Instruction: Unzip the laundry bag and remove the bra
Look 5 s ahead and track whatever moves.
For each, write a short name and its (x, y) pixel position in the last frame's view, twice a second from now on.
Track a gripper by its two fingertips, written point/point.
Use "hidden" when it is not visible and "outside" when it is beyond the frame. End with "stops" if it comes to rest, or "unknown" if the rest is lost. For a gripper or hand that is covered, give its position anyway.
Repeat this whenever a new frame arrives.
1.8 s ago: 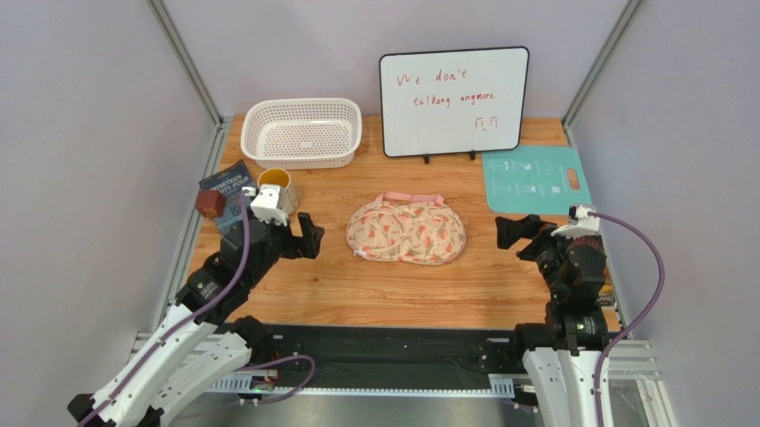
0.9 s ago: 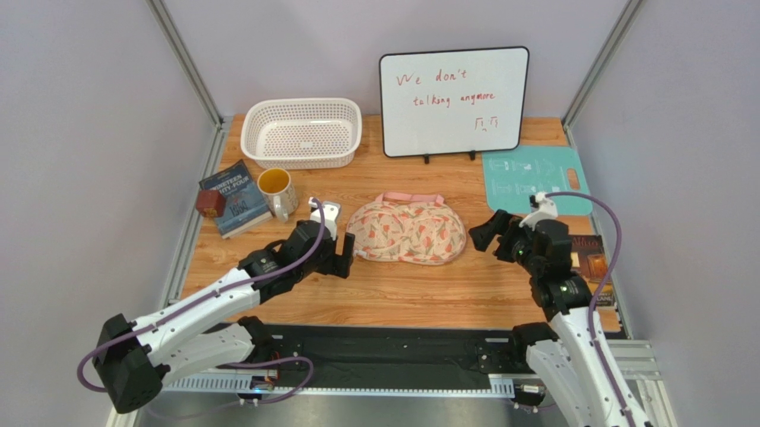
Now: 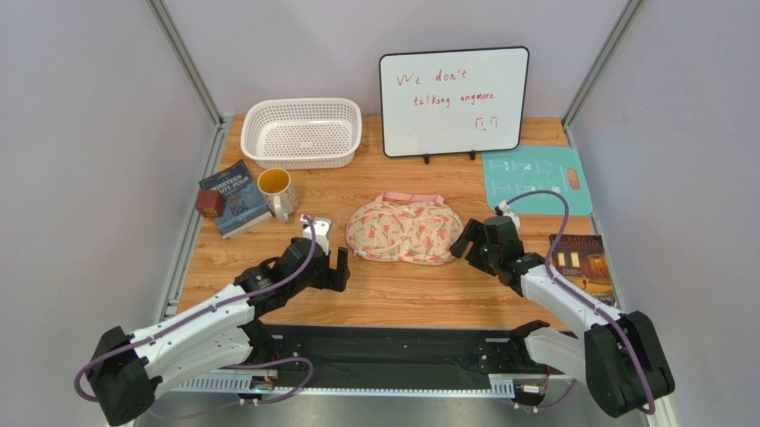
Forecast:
robot's left gripper: (319, 266)/(348, 273) (318, 265)/(348, 273) (324, 266)/(351, 273) (344, 256)/(368, 261) (352, 254)/(368, 257) (362, 251)/(363, 251) (355, 249)/(355, 249) (356, 254)/(362, 256) (356, 253)/(371, 258) (362, 252)/(371, 255) (363, 251)/(363, 251)
robot's right gripper: (451, 248)/(474, 260) (455, 247)/(457, 247) (457, 229)/(457, 229) (457, 232)/(457, 232) (457, 232)/(457, 232) (457, 232)/(457, 232) (459, 233)/(459, 233) stops

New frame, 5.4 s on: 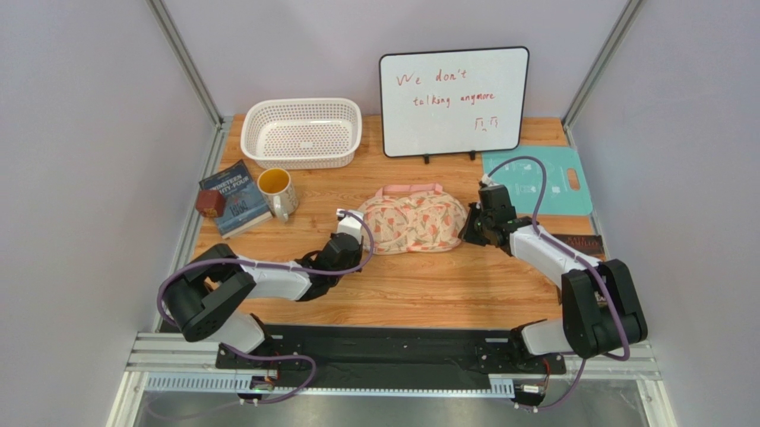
pink floral mesh laundry bag: (412, 221) (417, 221) (423, 221) (419, 221) (414, 224) (418, 237) (416, 240) (393, 240) (375, 243) stops
robot's left gripper: (359, 249)/(359, 249) (359, 255)/(365, 258) (372, 223)/(388, 232) (374, 227)/(391, 233) (369, 238)/(386, 240) (391, 268)/(407, 271) (427, 216)/(442, 224) (408, 228)/(423, 232) (383, 227)/(401, 230) (362, 260)/(380, 264) (369, 255)/(387, 259)
robot's right gripper: (462, 236)/(462, 236) (468, 235)/(468, 235) (472, 219)/(477, 220) (462, 209)/(486, 215) (434, 238)/(457, 241) (432, 263)/(454, 264) (446, 266)/(471, 270) (444, 266)/(468, 270) (416, 269)/(436, 267) (406, 279)/(422, 273) (405, 281)/(415, 277)

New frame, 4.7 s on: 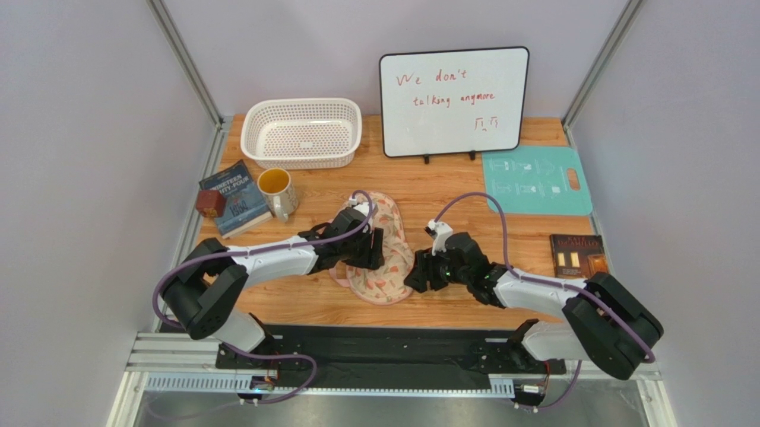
pink floral mesh laundry bag: (373, 247) (382, 244) (385, 242) stops
robot's left gripper: (366, 259)/(384, 262) (371, 253)/(389, 257) (373, 249)/(391, 253) (374, 247)/(392, 251) (375, 247)/(392, 252) (374, 247)/(392, 252) (373, 246)/(391, 251) (387, 222)/(406, 230) (396, 212)/(415, 221) (401, 203)/(424, 213) (396, 204)/(416, 214)
robot's right gripper: (405, 281)/(418, 276) (408, 282)/(416, 278) (409, 287)/(419, 282) (413, 286)/(423, 282) (412, 282)/(421, 278) stops

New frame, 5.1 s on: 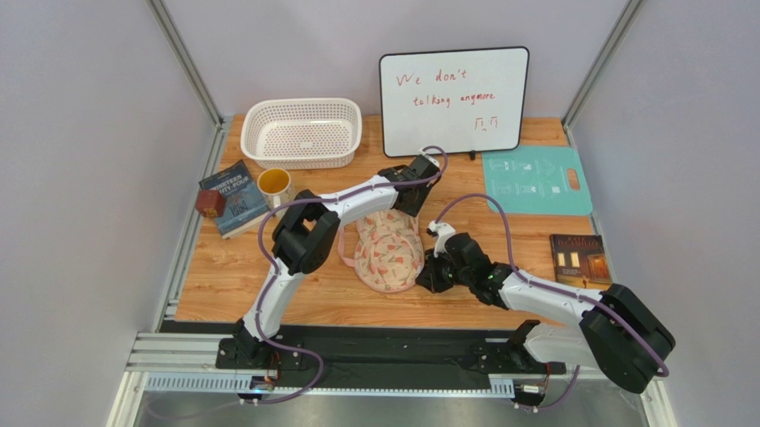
pink floral mesh laundry bag: (387, 238) (387, 237) (385, 238) (380, 240) (362, 247) (359, 252) (358, 258) (368, 253) (379, 251) stops
robot's left gripper: (399, 205)/(411, 211) (404, 203)/(404, 203) (404, 204)/(404, 204) (394, 205)/(405, 209) (373, 211)/(386, 215) (363, 199)/(394, 207) (344, 246)/(374, 255) (354, 247)/(384, 242) (360, 240)/(390, 234) (375, 220)/(406, 227) (379, 229)/(406, 244)
robot's right gripper: (417, 281)/(417, 281) (416, 280)/(416, 280) (411, 286)/(411, 286) (414, 295)/(414, 295) (422, 276)/(422, 276) (418, 277)/(423, 277) (416, 281)/(432, 282) (420, 275)/(437, 280) (417, 266)/(431, 271) (420, 276)/(431, 282) (418, 278)/(428, 283)

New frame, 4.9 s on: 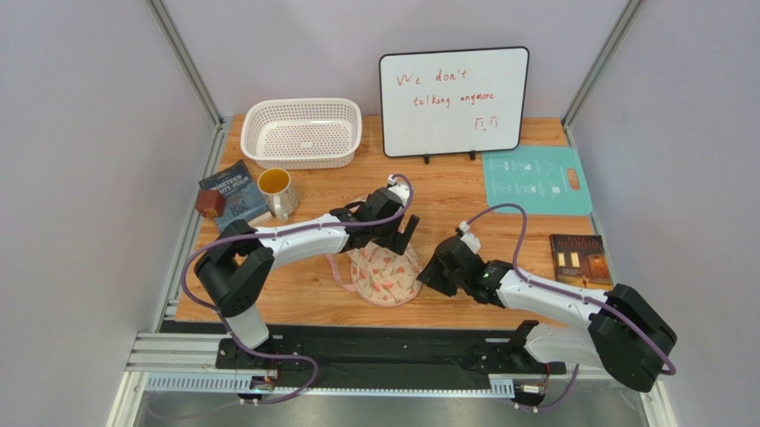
pink floral mesh laundry bag: (379, 250) (378, 251) (373, 250) (371, 254) (372, 253) (376, 250) (380, 238) stops
robot's left gripper: (379, 229)/(406, 244) (373, 238)/(399, 252) (365, 238)/(394, 247) (374, 229)/(398, 246) (382, 242)/(398, 263) (379, 248)/(399, 269) (390, 254)/(390, 254) (393, 247)/(393, 247) stops
robot's right gripper: (418, 278)/(428, 283) (417, 281)/(419, 282) (420, 262)/(423, 263) (420, 247)/(422, 247) (422, 249)/(424, 249) (421, 250)/(422, 250) (422, 247)/(424, 247) (434, 260)/(434, 260) (436, 251)/(440, 250) (427, 236)/(437, 234) (429, 238)/(434, 238)

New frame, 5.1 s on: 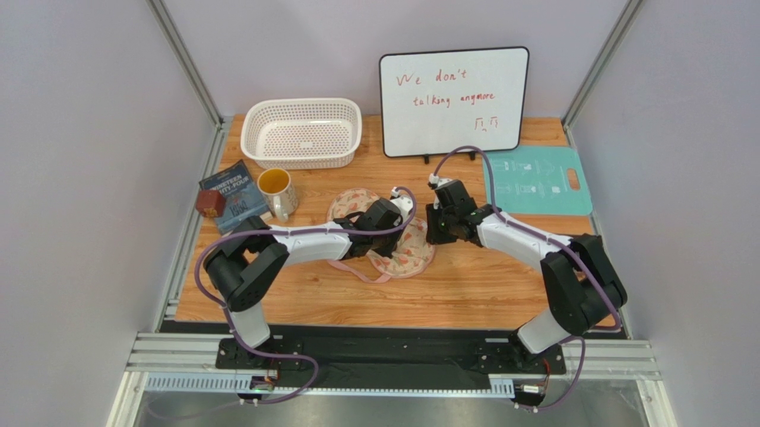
pink floral mesh laundry bag: (381, 234) (381, 234) (380, 234) (380, 234) (380, 234) (381, 234) (381, 234) (381, 234) (382, 237) (372, 252) (364, 256)
robot's left gripper: (394, 247)/(394, 247) (393, 248)/(393, 248) (393, 248)/(393, 248) (393, 248)/(393, 248) (393, 248)/(393, 248) (392, 248)/(392, 248) (393, 248)/(393, 248) (394, 249)/(394, 249) (396, 251)/(396, 251) (369, 247)/(394, 261) (393, 222)/(407, 244)
robot's right gripper: (429, 238)/(434, 238) (427, 232)/(432, 231) (428, 233)/(434, 231) (428, 236)/(434, 235) (431, 237)/(431, 237) (436, 246)/(436, 246) (435, 257)/(436, 257) (432, 264)/(432, 264) (435, 268)/(435, 268) (431, 253)/(431, 253) (427, 254)/(427, 254)

